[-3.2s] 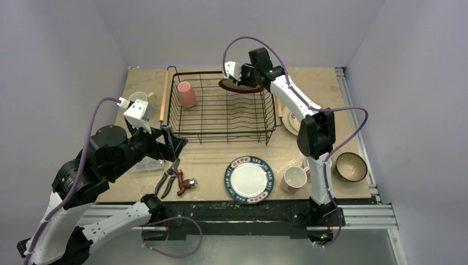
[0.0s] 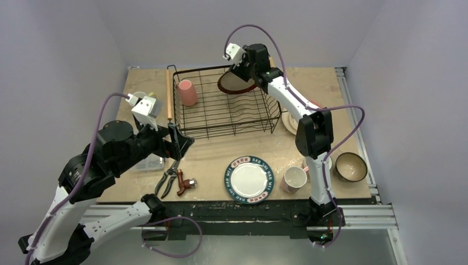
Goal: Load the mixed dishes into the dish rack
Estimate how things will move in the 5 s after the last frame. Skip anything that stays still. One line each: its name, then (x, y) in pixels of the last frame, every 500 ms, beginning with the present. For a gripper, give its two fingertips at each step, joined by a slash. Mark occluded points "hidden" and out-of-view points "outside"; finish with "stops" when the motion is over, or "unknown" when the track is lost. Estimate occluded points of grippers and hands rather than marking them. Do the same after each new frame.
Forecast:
red-rimmed cream plate: (237, 82) (237, 84) (237, 86) (236, 85) (232, 81) (228, 80) (223, 90) (219, 100) (212, 116) (206, 126) (202, 127)
black wire dish rack: (224, 101) (219, 99) (214, 98) stops
robot's left gripper: (172, 130)/(194, 139) (173, 131)/(195, 139) (171, 131)/(193, 140) (174, 137)/(195, 145) (179, 137)/(199, 145) (181, 129)/(203, 131) (191, 123)/(204, 110) (207, 120)/(210, 113) (208, 122)/(209, 118) (197, 135)/(198, 130) (194, 136)/(195, 132)
robot's right gripper: (243, 70)/(250, 58) (239, 79)/(243, 67) (239, 77)/(239, 75) (238, 79)/(239, 75) (239, 72)/(240, 69) (242, 75)/(245, 74) (237, 93)/(238, 95) (237, 99)/(237, 101) (234, 102)/(240, 107) (223, 142)/(229, 115) (206, 159)/(203, 137)

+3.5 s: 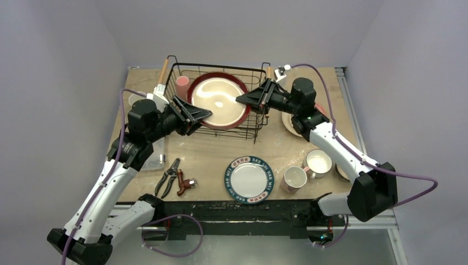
red-rimmed cream plate: (219, 100) (212, 116) (205, 126) (201, 127) (198, 130) (203, 110) (209, 92) (224, 84) (235, 78) stops
robot's left gripper: (207, 119)/(210, 113) (208, 123)/(209, 120) (196, 134)/(198, 130) (194, 136)/(195, 132) (193, 140)/(194, 135) (187, 139)/(190, 115) (156, 136)/(166, 121) (156, 131)/(173, 125) (170, 126)/(187, 120) (172, 124)/(190, 119) (174, 124)/(191, 120)
robot's right gripper: (237, 99)/(237, 101) (234, 101)/(241, 106) (223, 144)/(228, 117) (206, 158)/(203, 137) (203, 141)/(204, 136) (208, 136)/(208, 131) (215, 94)/(216, 89) (229, 81)/(230, 77) (235, 82)/(236, 79) stops

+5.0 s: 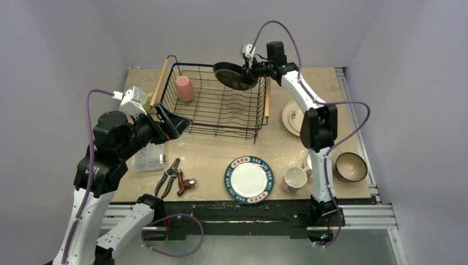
red-rimmed cream plate: (235, 76) (234, 78) (233, 80) (231, 79) (230, 79) (228, 80) (226, 81) (223, 83) (218, 88) (213, 102) (208, 117)
robot's left gripper: (174, 124)/(191, 120) (175, 123)/(192, 119) (175, 123)/(192, 119) (176, 123)/(193, 119) (177, 124)/(194, 119) (178, 124)/(195, 120) (179, 125)/(195, 120) (179, 127)/(195, 123) (183, 129)/(198, 121) (199, 128)/(201, 106) (197, 129)/(197, 120)
robot's right gripper: (236, 80)/(236, 77) (235, 78)/(236, 75) (235, 84)/(235, 81) (235, 84)/(236, 80) (234, 76)/(237, 70) (226, 79)/(228, 73) (224, 81)/(225, 78) (221, 76)/(221, 73) (219, 88)/(219, 84) (218, 124)/(218, 118) (206, 136)/(205, 132)

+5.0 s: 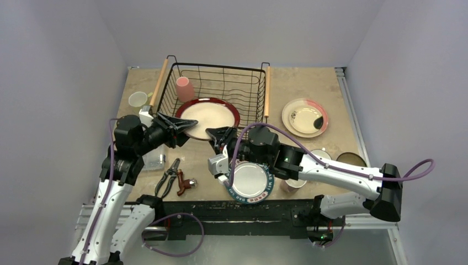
red-rimmed cream plate: (208, 119) (202, 111) (197, 104) (202, 104) (208, 115) (213, 119) (219, 111) (225, 102) (230, 83) (237, 84) (238, 85)
robot's left gripper: (197, 128)/(197, 122) (195, 123)/(196, 119) (187, 114)/(189, 111) (189, 110)/(191, 110) (195, 114)/(196, 115) (199, 112)/(200, 112) (199, 109)/(203, 110) (185, 119)/(198, 115) (183, 125)/(196, 122) (189, 124)/(201, 120) (188, 125)/(200, 123)
robot's right gripper: (206, 136)/(205, 131) (208, 135)/(208, 116) (213, 144)/(223, 117) (231, 113)/(249, 96) (226, 109)/(232, 101) (221, 119)/(224, 113) (224, 121)/(224, 119) (234, 102)/(235, 101) (237, 76)/(239, 73) (243, 82)/(244, 79) (245, 82)/(246, 79)

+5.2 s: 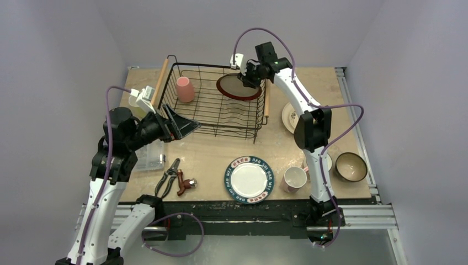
robot's left gripper: (188, 126)/(199, 123) (188, 126)/(199, 124) (188, 127)/(199, 125) (188, 128)/(199, 126) (188, 128)/(199, 126) (188, 129)/(200, 127) (189, 130)/(201, 127) (190, 131)/(201, 127) (190, 136)/(201, 127) stops
robot's right gripper: (245, 85)/(246, 81) (242, 86)/(244, 80) (235, 86)/(242, 67) (237, 83)/(247, 65) (229, 89)/(236, 73) (231, 85)/(233, 79) (230, 82)/(230, 79) (231, 82)/(231, 80) (233, 82)/(234, 79) (232, 73)/(233, 70) (232, 80)/(233, 77)

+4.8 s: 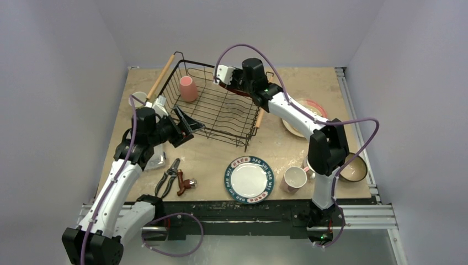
robot's right gripper: (233, 75)/(234, 73) (231, 80)/(231, 77) (231, 77)/(232, 74) (231, 74)/(232, 72) (234, 72)/(235, 69) (236, 77)/(237, 75) (235, 81)/(240, 66) (231, 93)/(236, 73) (234, 83)/(237, 76) stops

